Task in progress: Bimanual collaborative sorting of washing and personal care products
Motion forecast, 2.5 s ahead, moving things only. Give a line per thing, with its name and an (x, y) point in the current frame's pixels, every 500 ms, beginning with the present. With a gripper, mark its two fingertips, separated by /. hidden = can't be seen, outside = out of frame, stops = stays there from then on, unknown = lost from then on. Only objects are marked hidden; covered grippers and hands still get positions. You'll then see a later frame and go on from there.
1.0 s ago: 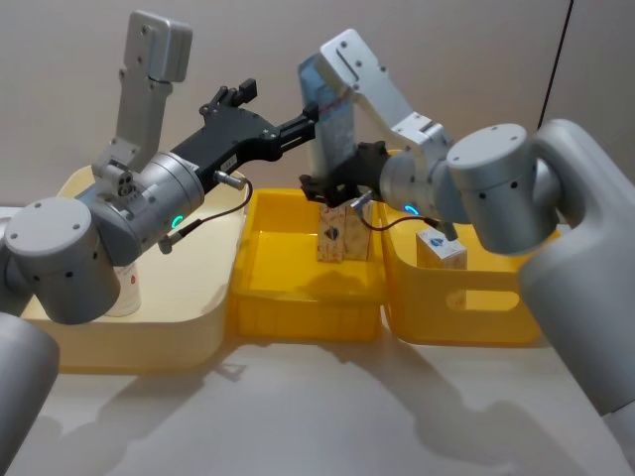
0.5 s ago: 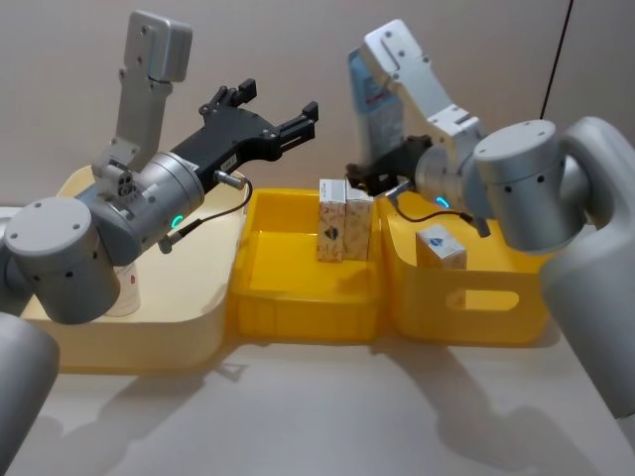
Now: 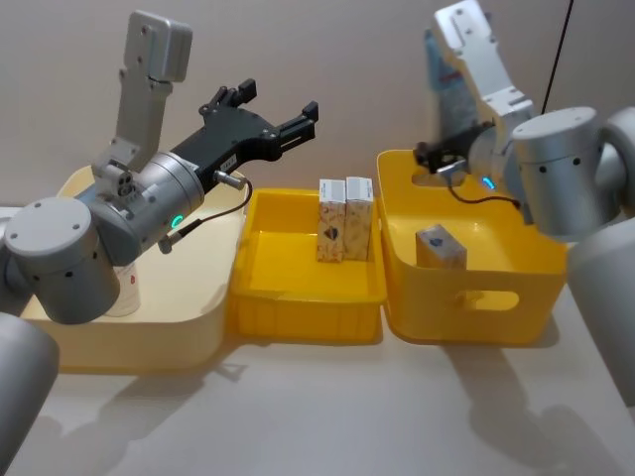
blue and white packaged product: (458, 97) (494, 103) (474, 120) (459, 140) (462, 210) (464, 252)
robot's right gripper: (423, 148)/(462, 131) (467, 153)/(507, 139) (448, 174)/(485, 159) (444, 198)/(477, 179) (468, 211)/(500, 192) (470, 220)/(519, 190)

